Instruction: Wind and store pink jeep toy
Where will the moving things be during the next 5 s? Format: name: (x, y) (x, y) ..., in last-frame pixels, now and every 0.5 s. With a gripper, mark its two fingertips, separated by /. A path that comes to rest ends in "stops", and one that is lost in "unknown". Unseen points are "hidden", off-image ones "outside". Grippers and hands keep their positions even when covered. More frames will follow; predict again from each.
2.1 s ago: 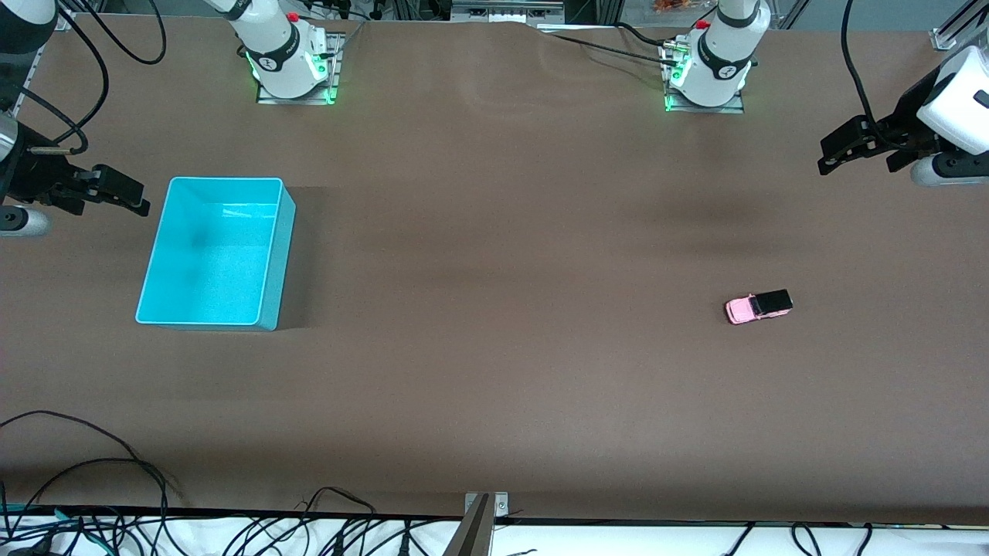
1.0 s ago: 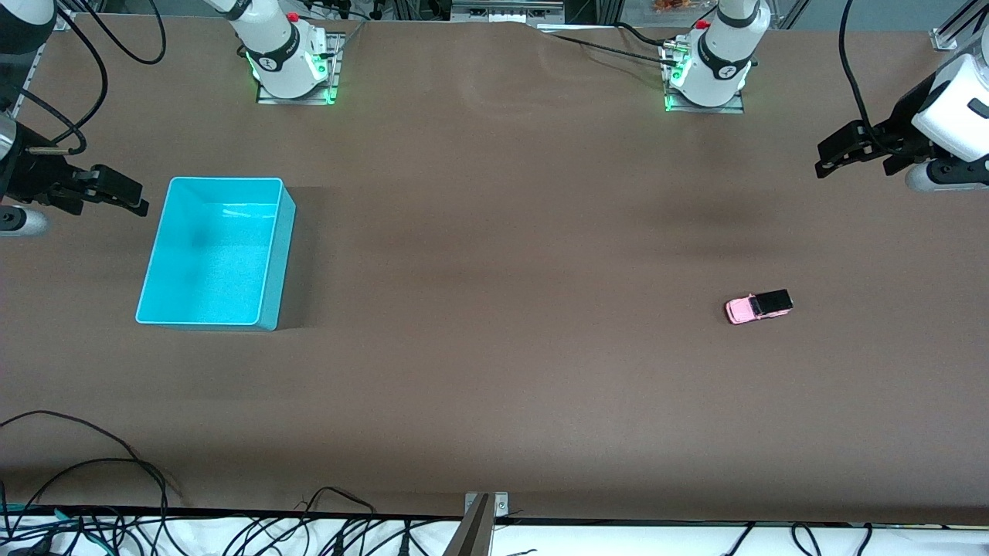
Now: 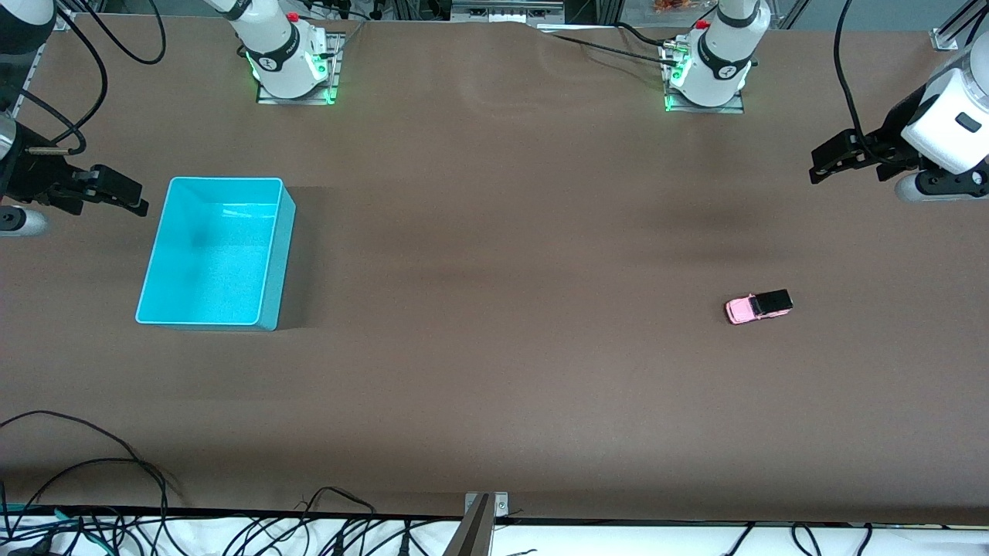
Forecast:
robot's left gripper: (815, 176)/(876, 174) (816, 177)/(877, 175) (812, 189)/(872, 188) (813, 198)/(868, 220) (821, 239)/(855, 284) (796, 279)/(818, 323) (767, 287)/(785, 326) (761, 289)/(776, 326) (760, 299)/(767, 321) stops

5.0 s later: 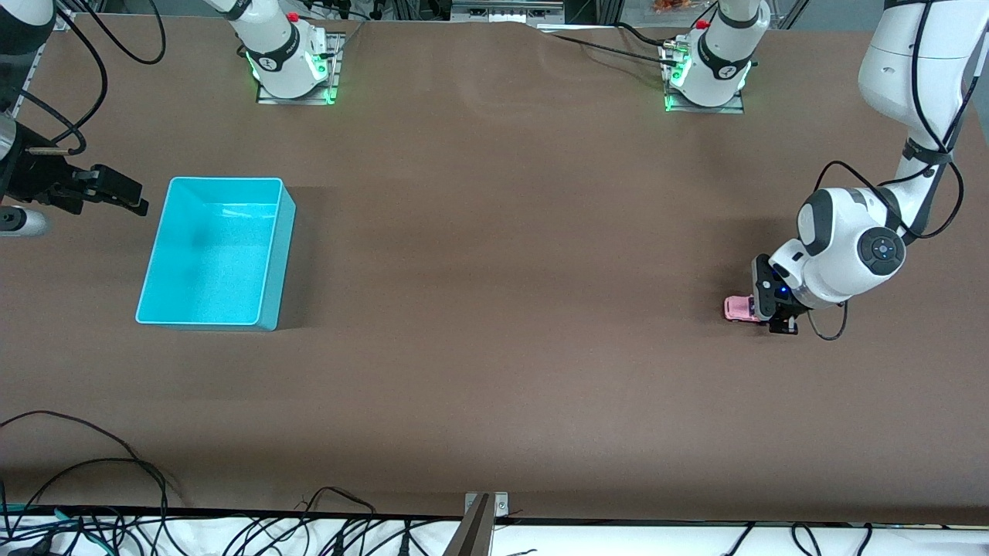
pink toy jeep: (757, 310) (770, 310) (797, 309) (828, 307) (854, 307) (846, 307) (813, 307) (738, 305) (632, 303) (513, 301) (385, 297)
robot's left gripper: (761, 301)/(763, 323) (773, 301)/(776, 323) (801, 300)/(805, 322) (832, 300)/(836, 322) (858, 300)/(863, 322) (857, 285)/(863, 323) (868, 265)/(882, 307) (851, 249)/(876, 293) (830, 235)/(865, 278) (820, 222)/(868, 261) (810, 194)/(869, 227)

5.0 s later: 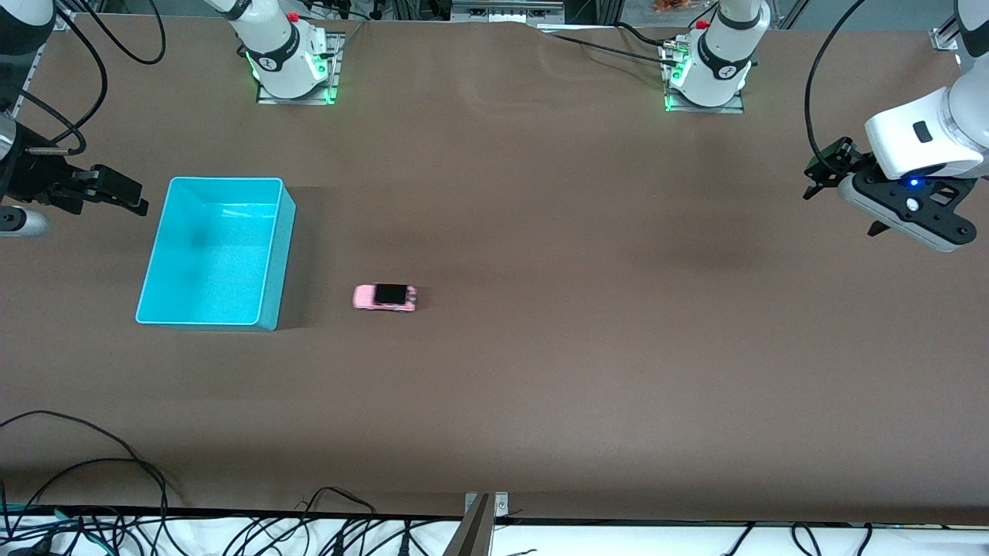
pink toy jeep: (385, 297) (309, 293) (309, 293) (309, 293) (309, 293) (309, 293) (309, 293) (309, 293) (265, 272) (208, 240) (212, 233)
robot's left gripper: (810, 194)/(869, 227) (811, 194)/(871, 219) (806, 189)/(868, 209) (814, 189)/(878, 208) (844, 198)/(908, 212) (848, 196)/(913, 212) (846, 196)/(911, 211) stops
robot's right gripper: (83, 208)/(142, 209) (83, 208)/(142, 209) (106, 217)/(164, 215) (180, 262)/(227, 232) (240, 304)/(264, 262) (291, 306)/(307, 266) (304, 307)/(315, 268) (309, 305)/(313, 284) (277, 287)/(281, 262) (179, 245)/(183, 218) (214, 243)/(218, 221)

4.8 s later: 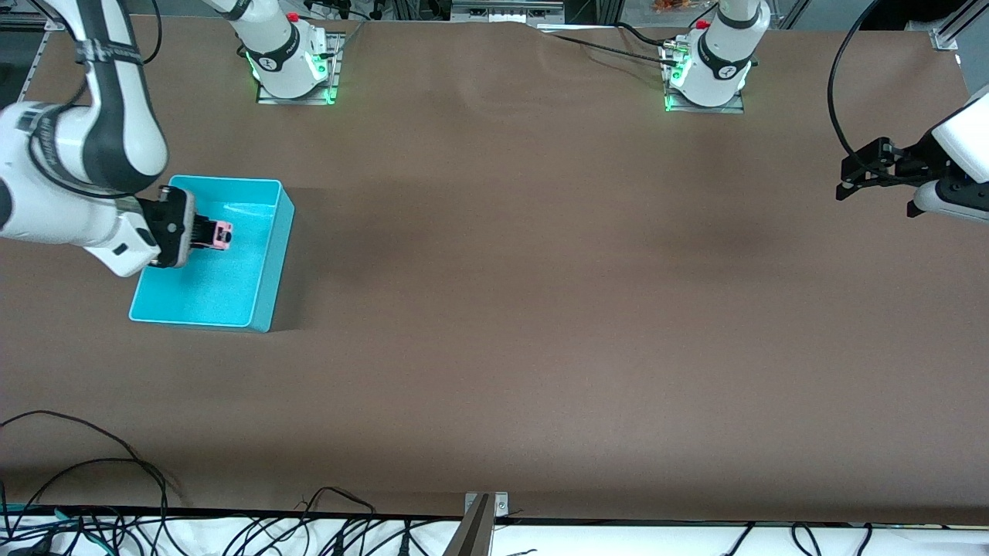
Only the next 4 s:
pink toy jeep: (202, 233) (227, 232) (233, 226) stops
robot's right gripper: (199, 244)/(203, 220) (226, 242)/(229, 220) (234, 236)/(238, 215) (225, 250)/(232, 211) (172, 266)/(196, 223) (111, 235)/(164, 209) (52, 198)/(115, 200) (43, 174)/(107, 178) (49, 163)/(114, 165)

